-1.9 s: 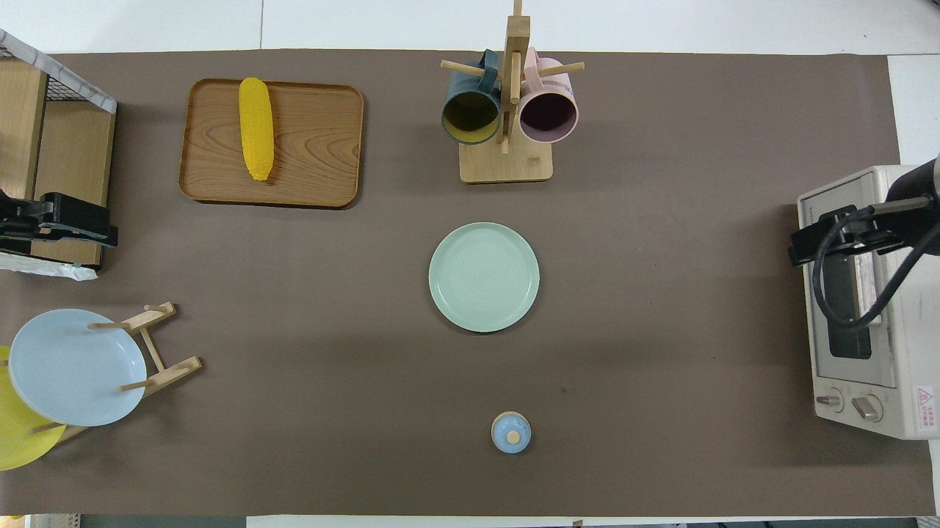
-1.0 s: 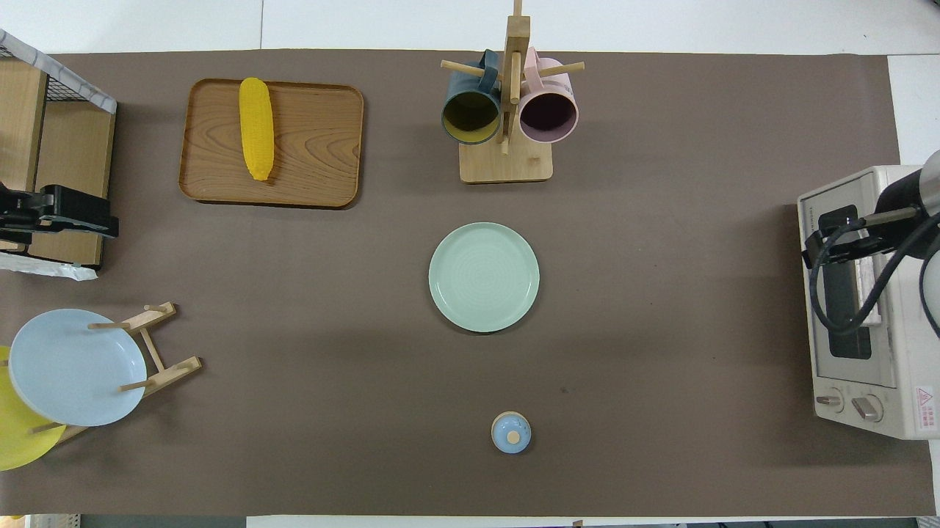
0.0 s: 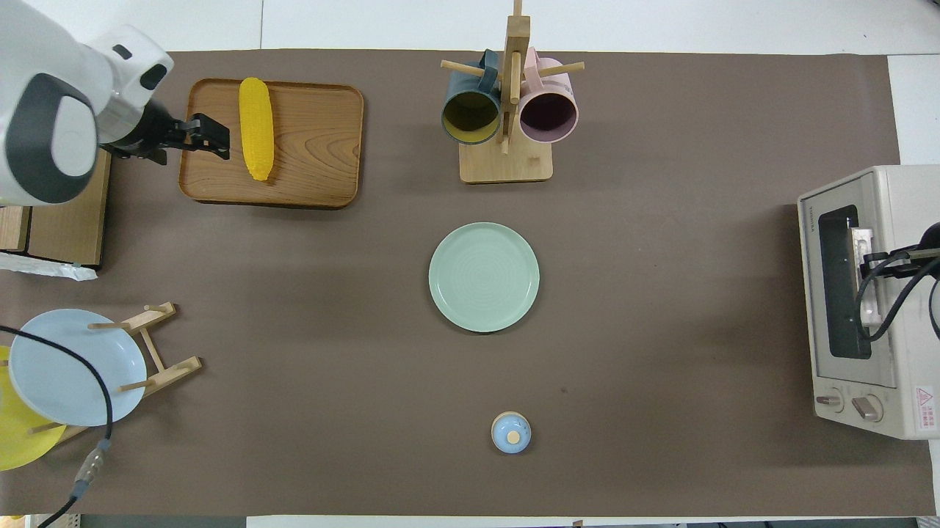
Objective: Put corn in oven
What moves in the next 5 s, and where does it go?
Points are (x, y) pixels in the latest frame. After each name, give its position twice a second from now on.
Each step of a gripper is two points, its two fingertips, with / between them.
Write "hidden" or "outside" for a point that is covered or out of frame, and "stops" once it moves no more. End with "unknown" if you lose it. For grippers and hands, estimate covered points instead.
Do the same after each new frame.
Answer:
yellow corn cob: (257, 129) (257, 129) (257, 129) (259, 124) (280, 148) (377, 236) (454, 288) (479, 294) (482, 293) hidden (486, 293)
toaster oven door: (844, 279) (844, 279) (816, 280) (779, 284) (765, 287) stops
robot's left gripper: (222, 149)/(164, 155) (272, 127)/(222, 131) (279, 128)/(233, 131) (276, 126)/(247, 128) (289, 133)/(258, 139) (392, 227)/(358, 235) (476, 282)/(443, 286) (499, 290)/(467, 293) (452, 267)/(396, 273) (315, 218)/(252, 227) (178, 197)/(110, 207)
robot's right gripper: (869, 272)/(868, 272) (873, 270)/(873, 270) (820, 270)/(819, 270) (737, 264)/(736, 264) (707, 267)/(707, 267) (670, 267)/(670, 267) (606, 256)/(603, 256) (621, 226)/(599, 226) (612, 226)/(589, 226) (466, 262)/(443, 261) (443, 273)/(423, 271)

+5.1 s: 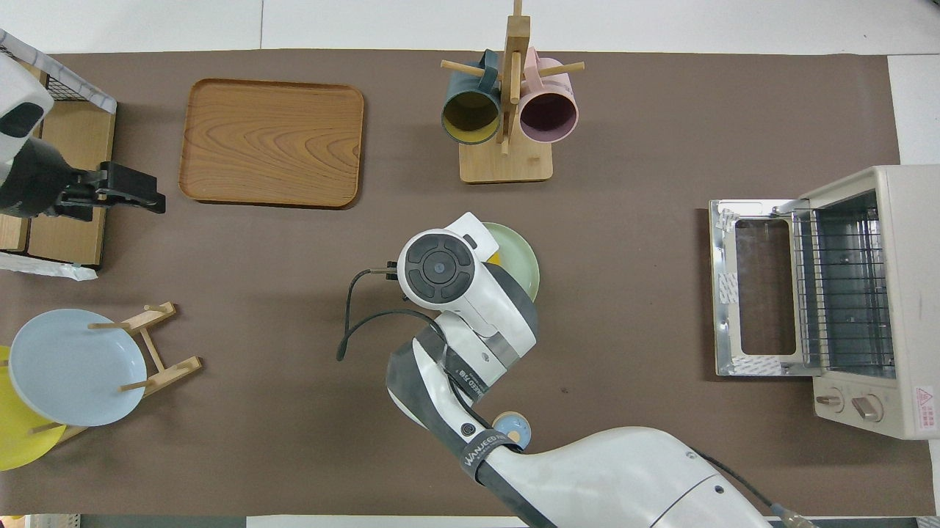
yellow corn cob: (486, 293) (502, 295) (576, 258) hidden (811, 257) (852, 260) (862, 263) hidden hidden (855, 261) (855, 261)
light green plate: (483, 276) (495, 281) (563, 258) (634, 242) hidden (848, 262) (859, 265) hidden hidden (858, 264) (858, 264)
robot's left gripper: (154, 202)/(85, 210) (108, 219)/(33, 220) (115, 222)/(38, 222) (121, 238)/(42, 235) (113, 233)/(33, 230) stops
robot's right gripper: (443, 275)/(423, 273) (441, 281)/(438, 281) (498, 267)/(497, 267) (647, 248)/(645, 248) (724, 264)/(722, 264) (785, 267)/(783, 268) (788, 275)/(785, 276) (789, 275)/(780, 277) (764, 264)/(749, 267) (695, 268)/(695, 268) (693, 280)/(693, 280)

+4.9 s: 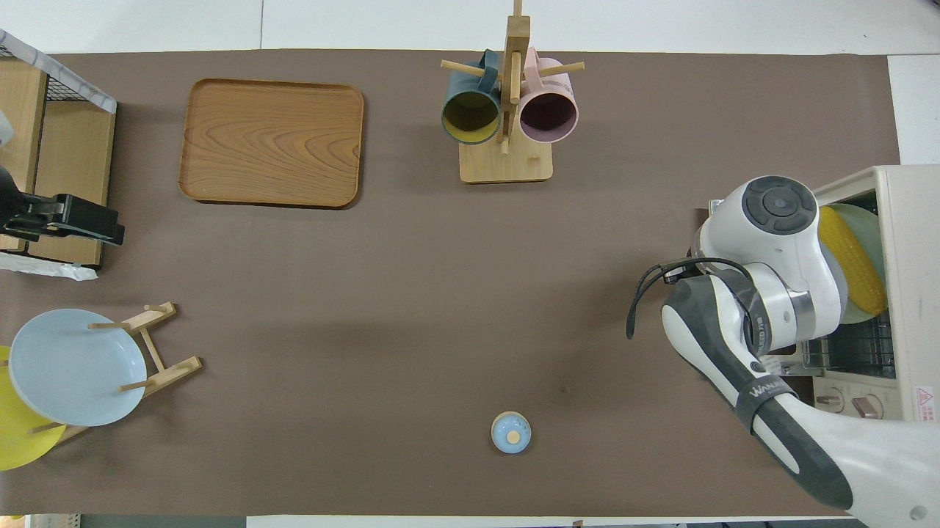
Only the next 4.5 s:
toaster oven door: (762, 287) (762, 287) (766, 286) (807, 281) (844, 279) stops
robot's right gripper: (692, 280)/(691, 280) (702, 283)/(702, 283) (707, 282)/(707, 282) (774, 269)/(773, 270) (863, 266)/(863, 266) (877, 257)/(851, 265) (908, 250)/(857, 263) (924, 246)/(847, 267) (892, 252)/(814, 271) (900, 253)/(820, 268)

